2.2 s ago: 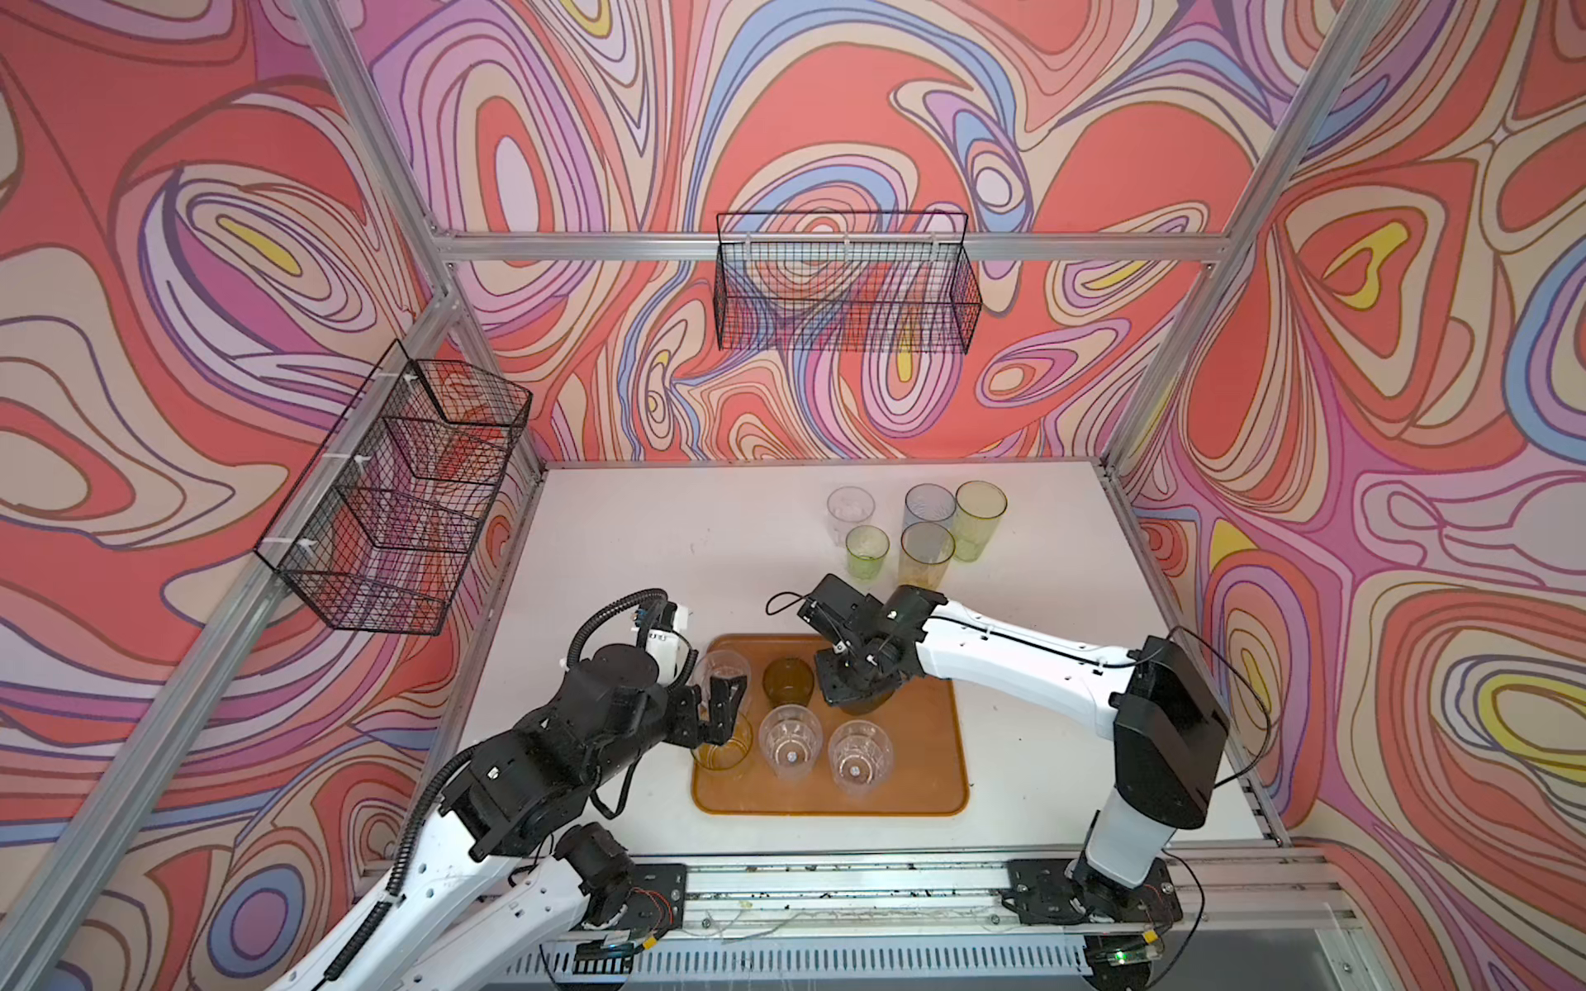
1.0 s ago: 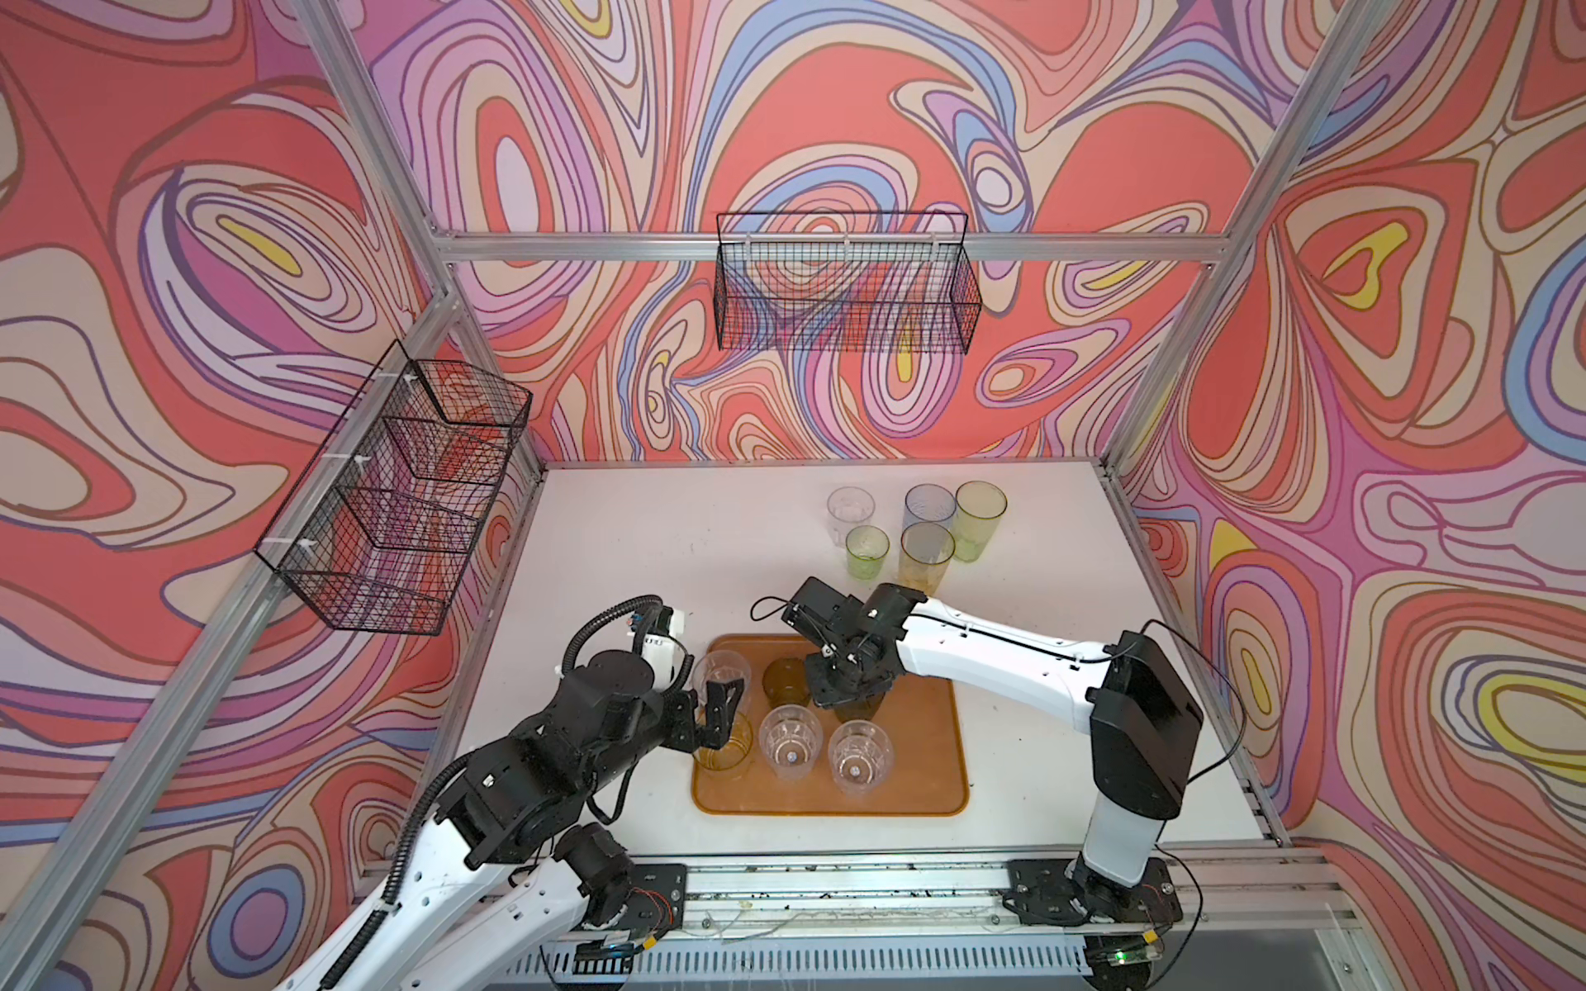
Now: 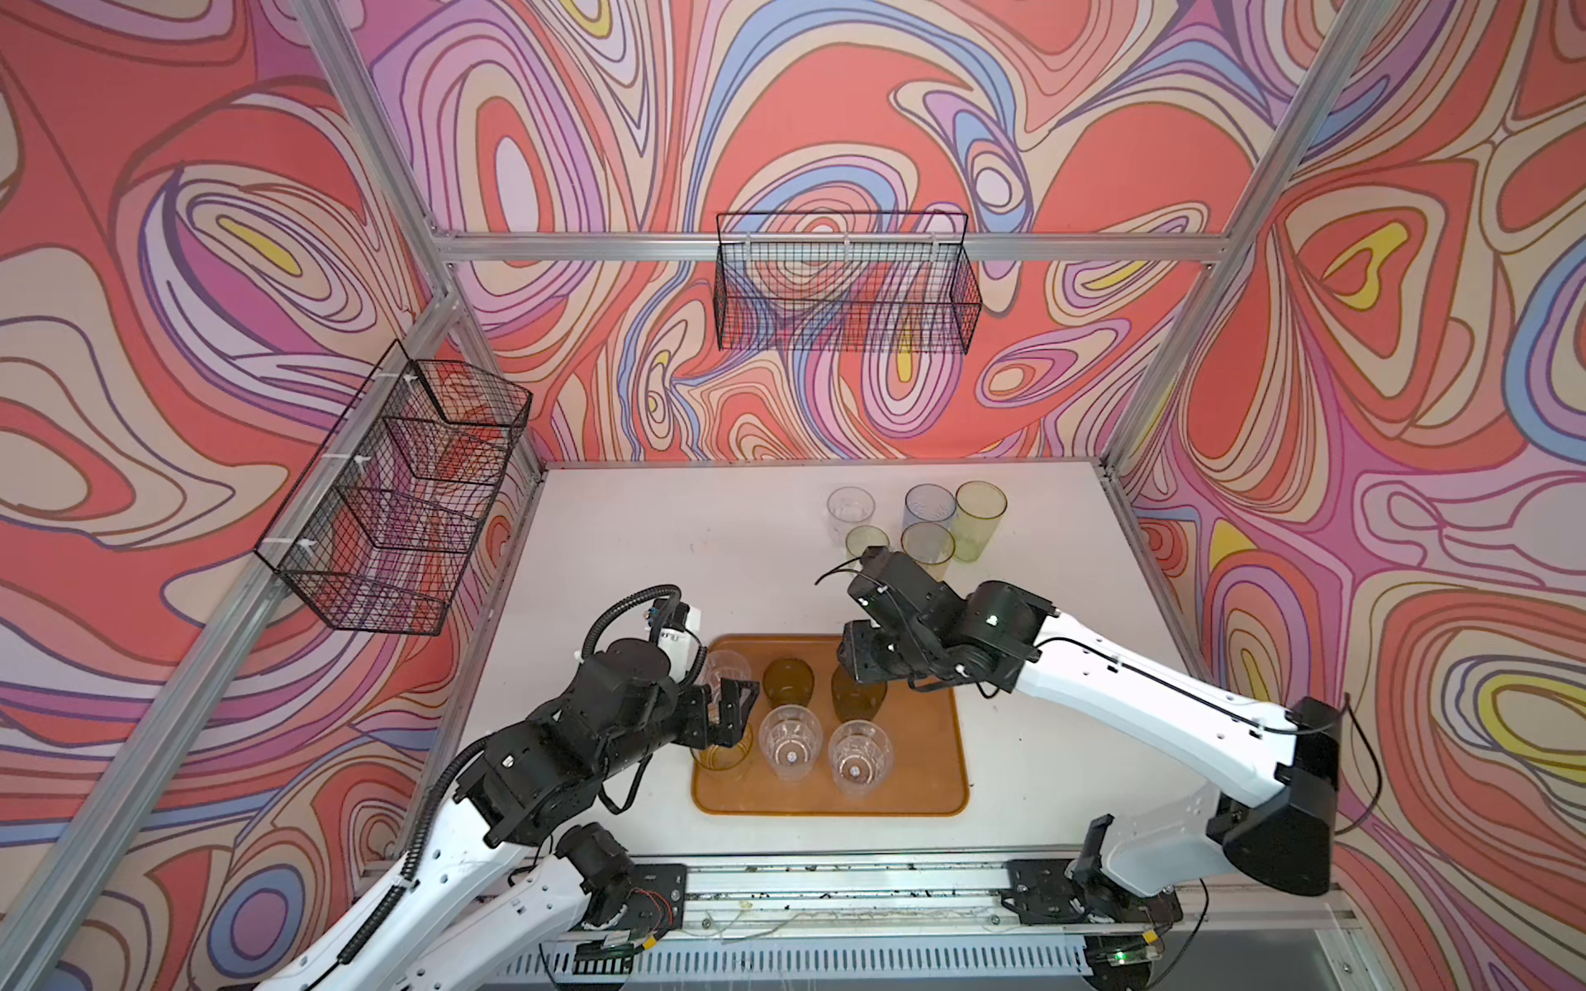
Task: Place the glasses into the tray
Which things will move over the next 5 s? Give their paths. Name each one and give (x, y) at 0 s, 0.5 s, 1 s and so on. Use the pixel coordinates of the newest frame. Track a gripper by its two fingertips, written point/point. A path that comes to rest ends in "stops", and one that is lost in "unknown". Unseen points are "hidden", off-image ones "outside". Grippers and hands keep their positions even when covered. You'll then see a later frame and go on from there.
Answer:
robot's left gripper: (693, 677)/(758, 687) (744, 648)/(807, 653) (781, 609)/(842, 611) (816, 572)/(874, 574) (821, 568)/(878, 570) (821, 559)/(877, 559) (834, 554)/(878, 554) (837, 553)/(870, 552) (844, 549)/(869, 548) (838, 551)/(857, 550) (841, 552)/(852, 552)
robot's right gripper: (840, 655)/(866, 653) (886, 677)/(934, 678) (900, 676)/(956, 675) (937, 646)/(990, 652) (956, 611)/(1002, 623) (974, 595)/(1001, 612) (973, 606)/(999, 622) (971, 612)/(998, 628) (975, 617)/(1002, 632) stops

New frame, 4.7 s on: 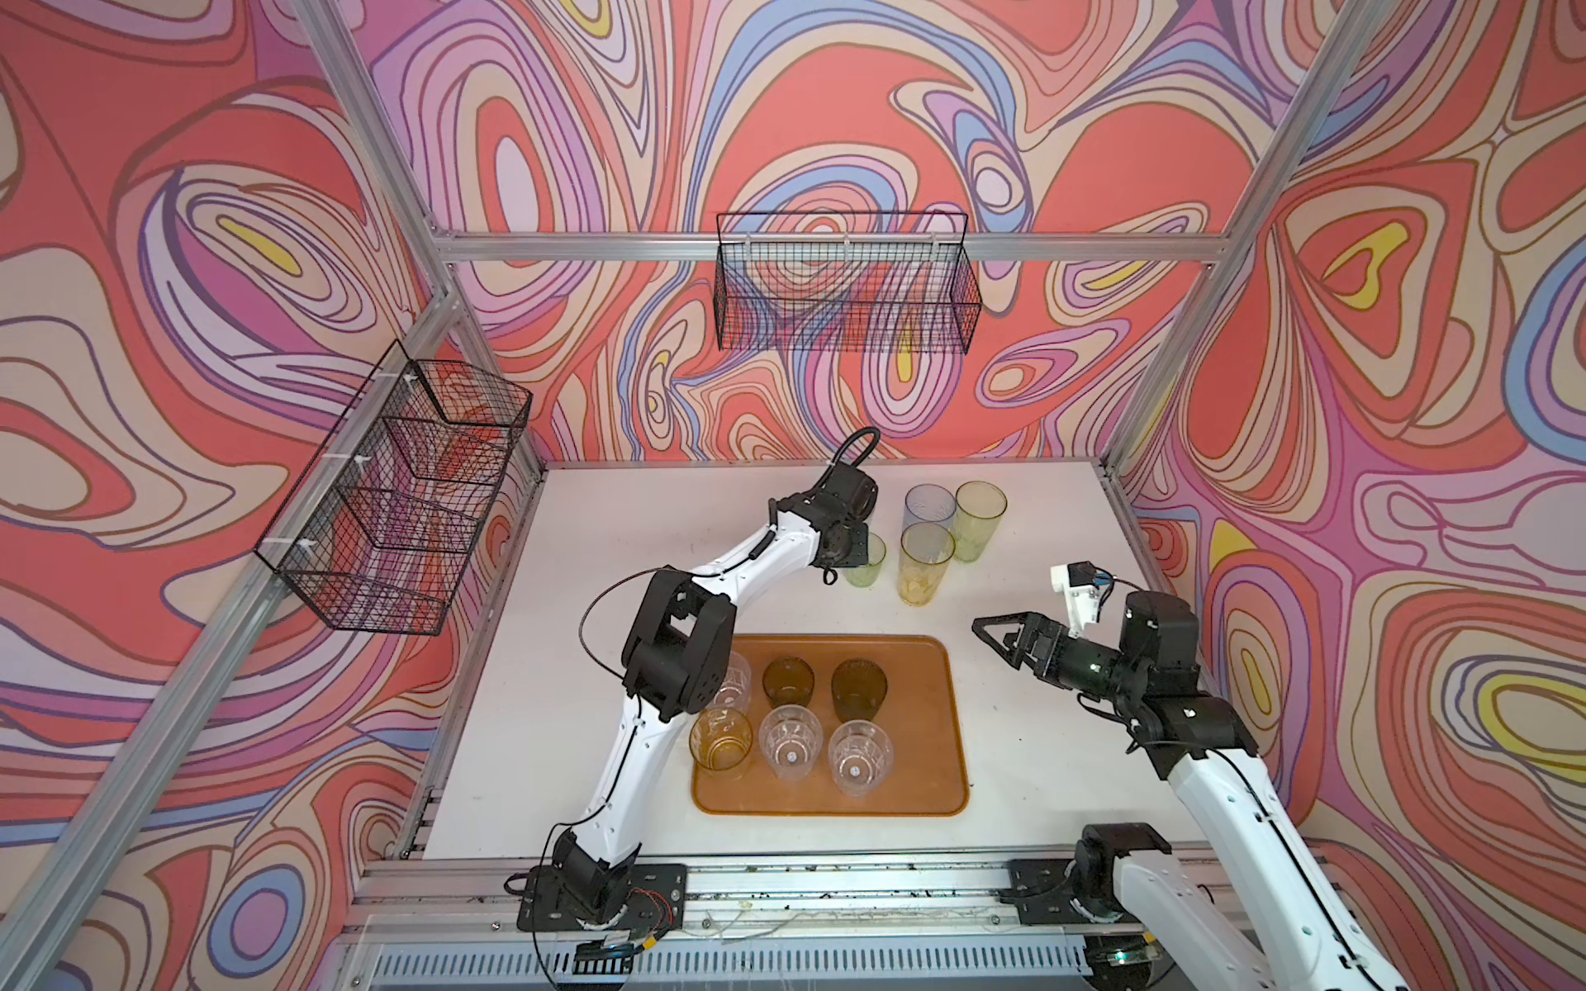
short green glass: (865, 557) (863, 560) (860, 562) (852, 575) (856, 584) (865, 602) (888, 633) (913, 671) (932, 714) (935, 734) (937, 748)
robot's left gripper: (838, 552)/(854, 552) (840, 553)/(851, 553) (841, 559)/(844, 559) (831, 572)/(835, 572) (827, 566)/(830, 566) (836, 593)/(840, 594) (857, 624)/(861, 625) (880, 652)/(884, 654) (903, 694)/(907, 696) (910, 716)/(914, 719) (908, 728)/(912, 730)
robot's right gripper: (975, 623)/(1003, 638) (973, 629)/(1002, 645) (974, 629)/(1004, 646) (979, 627)/(1008, 646) (985, 628)/(1012, 651) (989, 637)/(1015, 664) (993, 643)/(1017, 671) (995, 644)/(1019, 673) (994, 652)/(1017, 681) stops

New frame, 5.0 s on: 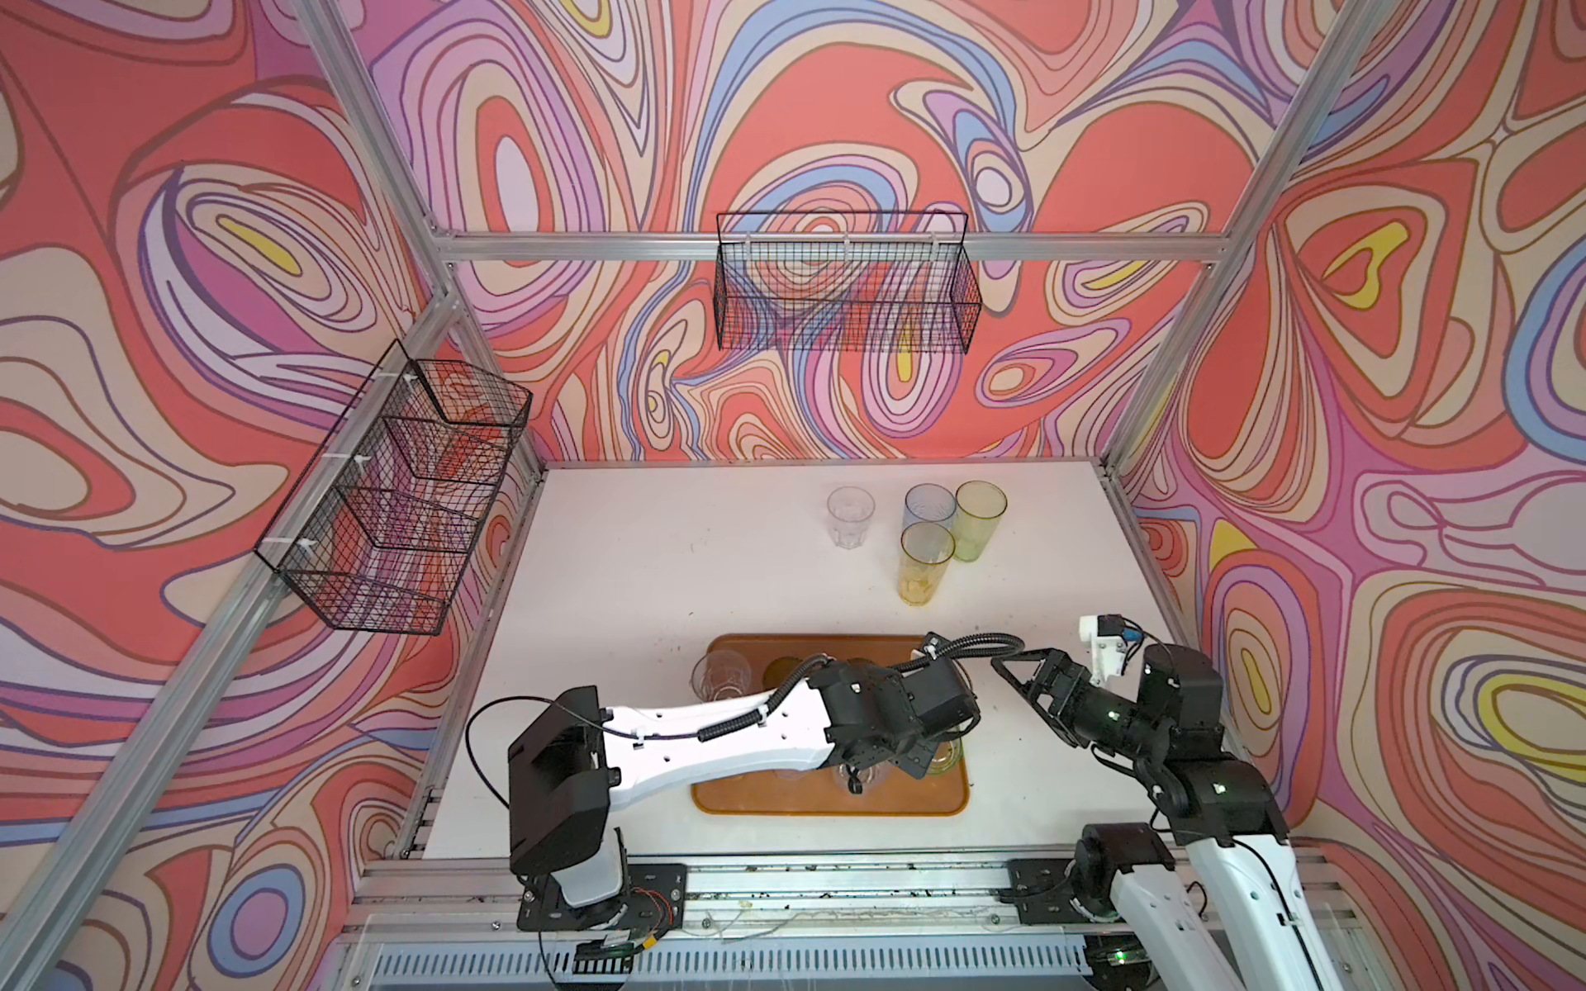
robot's left gripper: (908, 728)/(912, 730) (905, 736)/(909, 739) (907, 740)/(911, 742) (906, 745)/(910, 748) (908, 736)/(923, 747) (888, 698)/(935, 734) (802, 622)/(872, 652) (715, 632)/(786, 645) (701, 643)/(768, 648) (712, 653)/(774, 654) (714, 651)/(776, 652)
robot's right gripper: (994, 658)/(1021, 689) (997, 660)/(1025, 692) (997, 660)/(1027, 692) (997, 663)/(1027, 695) (996, 664)/(1026, 697) (993, 668)/(1025, 702) (996, 647)/(1027, 681) (1003, 601)/(1033, 635) (953, 549)/(990, 577) (873, 504)/(912, 519) (838, 498)/(863, 502)

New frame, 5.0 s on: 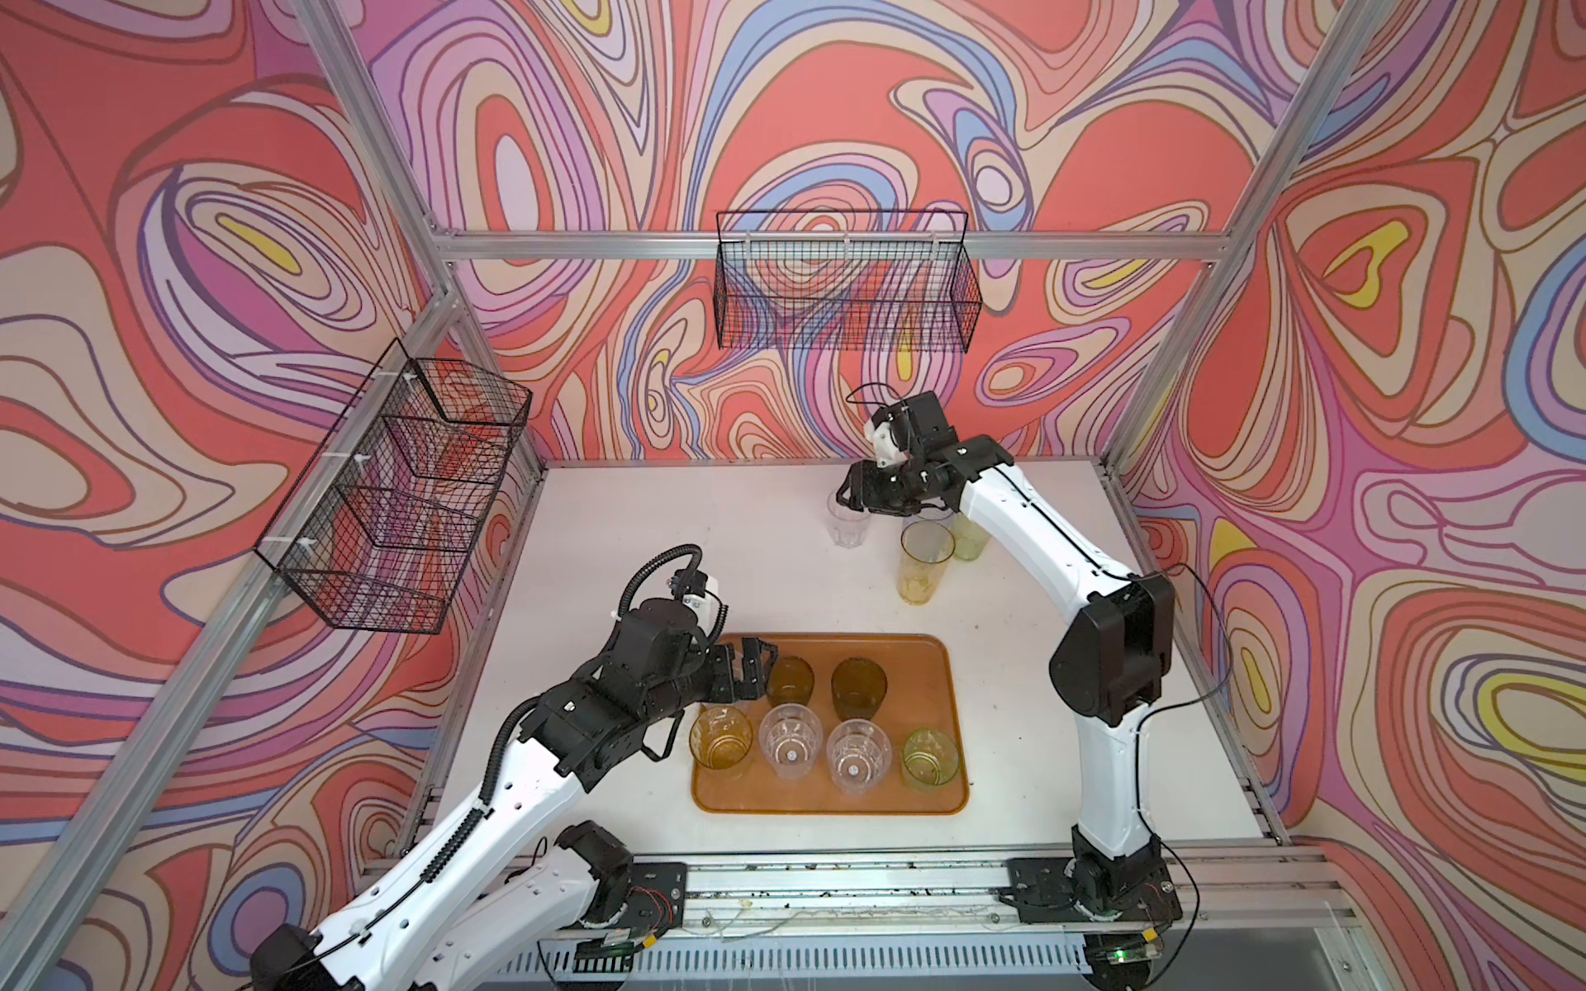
robot's right gripper: (838, 498)/(863, 502) (827, 517)/(846, 514) (830, 512)/(847, 506) (829, 521)/(842, 517) (833, 517)/(838, 515) (833, 518)/(836, 516) (833, 521)/(839, 519) (835, 525)/(838, 524) (837, 524)/(838, 524) (823, 526)/(823, 526) (816, 518)/(816, 518)

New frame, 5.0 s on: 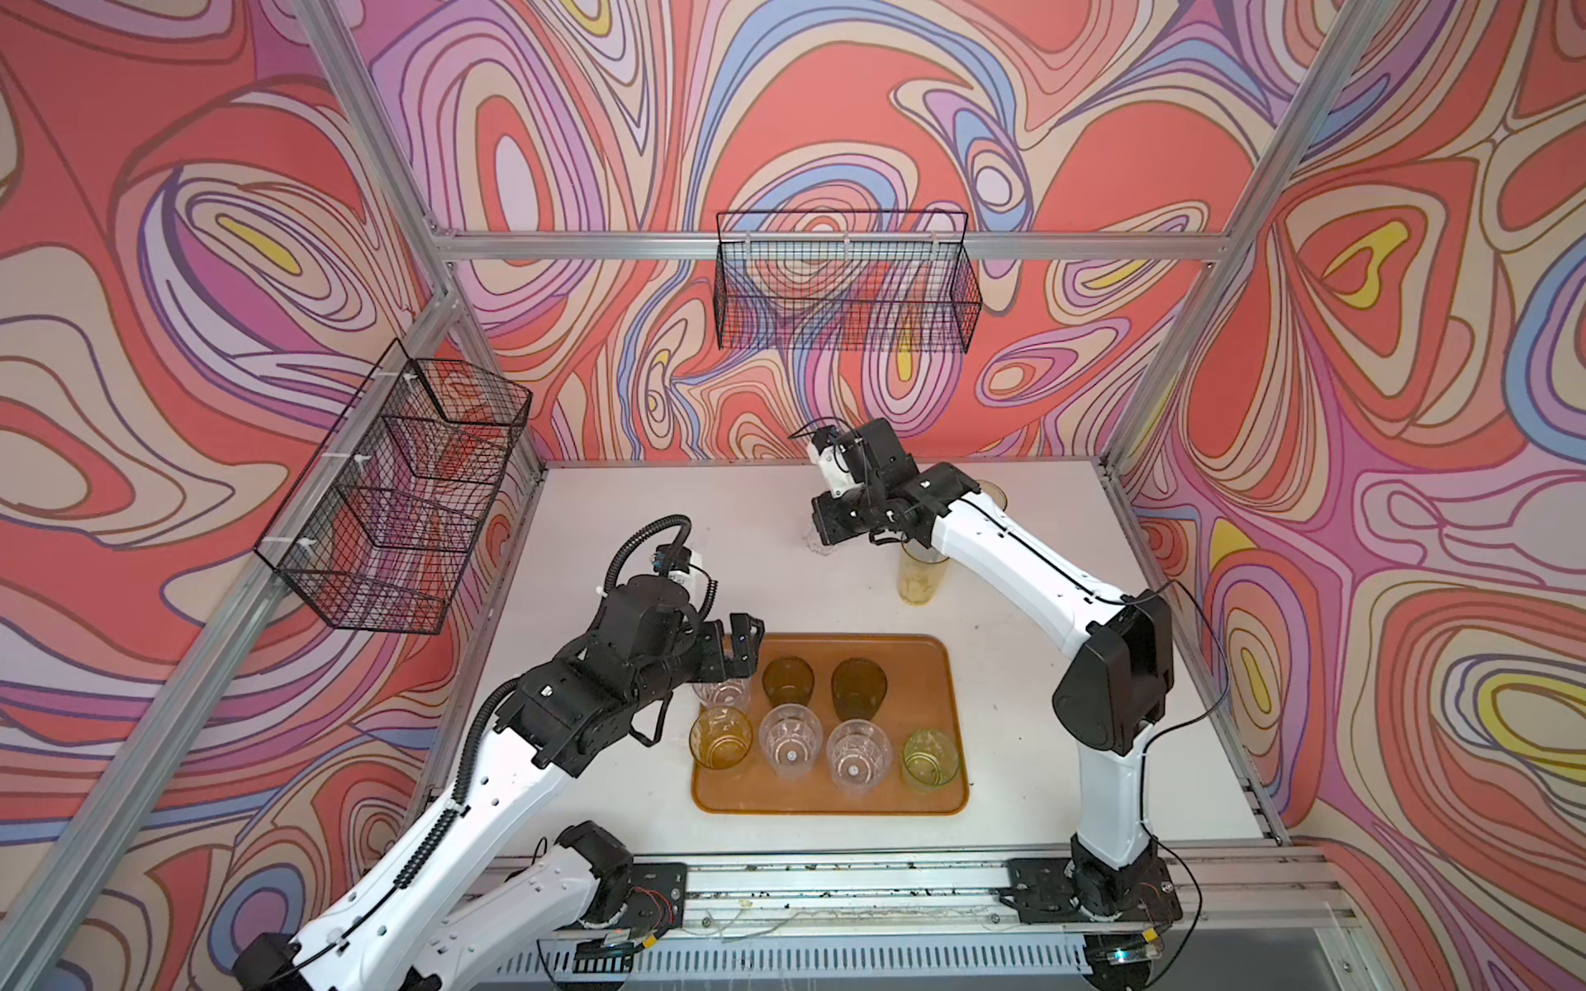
clear glass: (830, 525) (847, 557) (892, 594) (931, 634) (937, 667) (929, 679) stops
robot's left gripper: (696, 630)/(762, 627) (683, 641)/(750, 636) (676, 643)/(744, 638) (667, 638)/(738, 636) (669, 649)/(738, 648) (666, 653)/(735, 653) (663, 652)/(732, 652) (665, 656)/(733, 656) (666, 658)/(735, 658) (668, 659)/(736, 658) (676, 635)/(745, 635)
robot's right gripper: (816, 519)/(816, 519) (830, 535)/(830, 535) (885, 589)/(885, 589) (927, 622)/(927, 622) (926, 656)/(926, 656) (916, 666)/(916, 666) (909, 669)/(909, 669) (906, 675)/(906, 675) (900, 674)/(908, 674) (888, 651)/(917, 652) (888, 635)/(939, 637)

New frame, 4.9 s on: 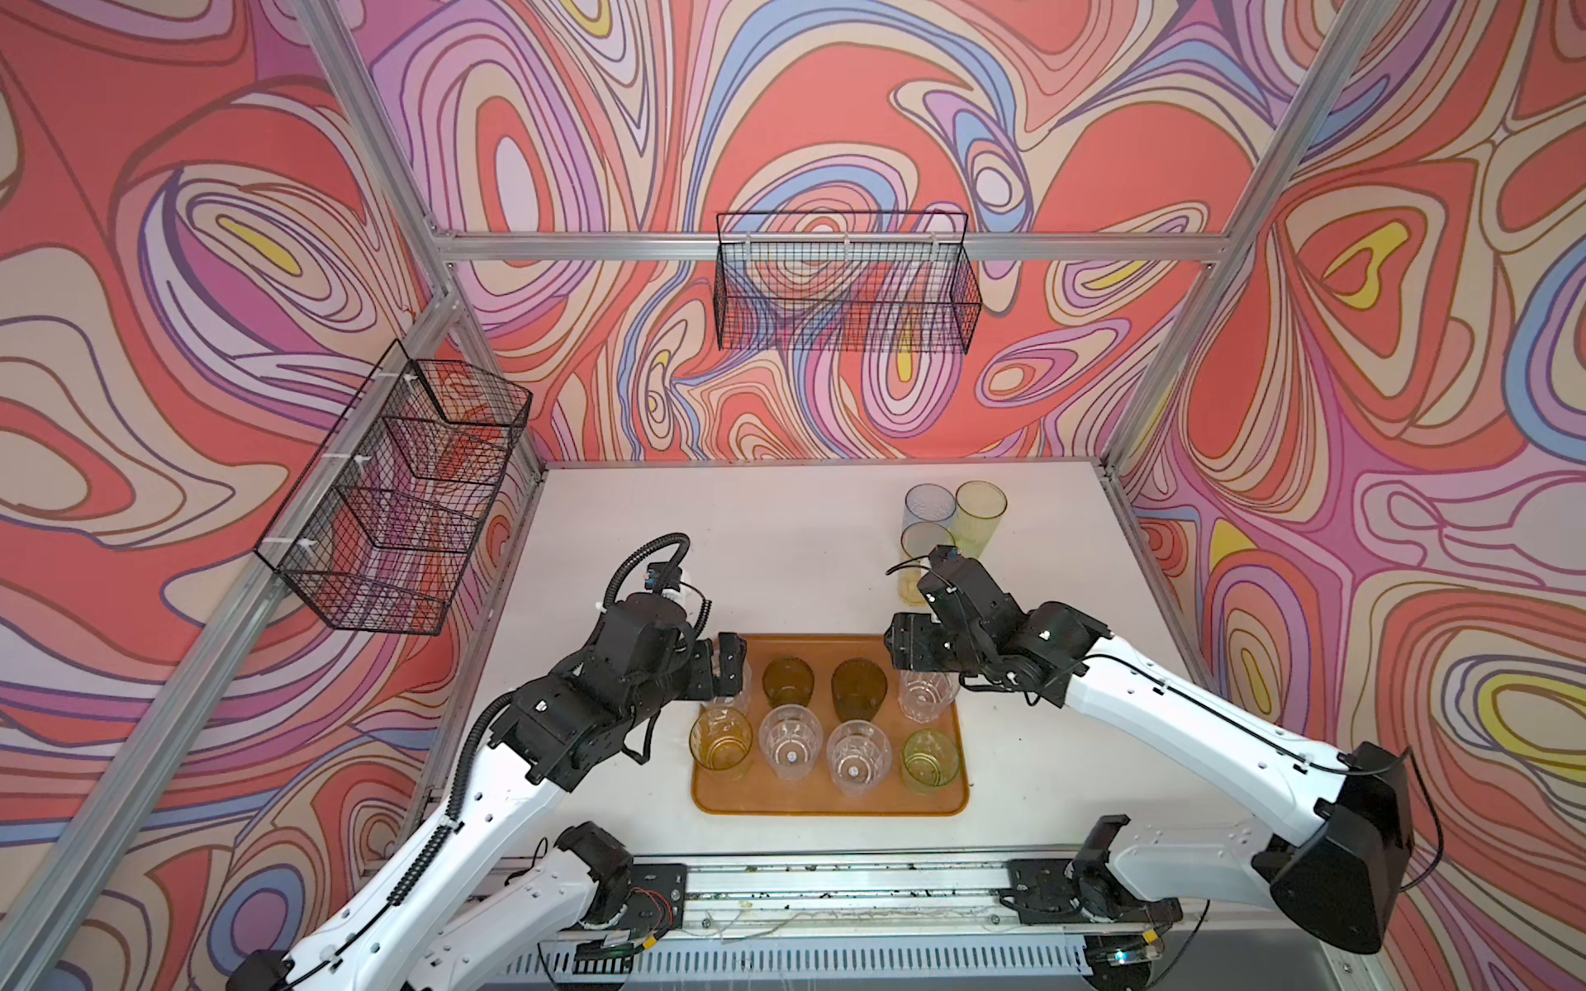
tall yellow glass: (922, 562) (922, 562) (922, 562) (922, 562) (922, 563) (922, 565) (922, 568) (922, 571) (920, 574) (909, 571) (888, 574)
robot's left gripper: (676, 645)/(744, 645) (668, 615)/(739, 621) (696, 584)/(765, 598) stops
robot's right gripper: (886, 639)/(934, 640) (888, 600)/(951, 601) (906, 528)/(968, 531) (883, 536)/(923, 533) (890, 538)/(913, 537) (893, 541)/(906, 540) (892, 548)/(904, 547) (896, 556)/(901, 555) (896, 559)/(898, 559) (890, 556)/(891, 556) (872, 565)/(872, 565)

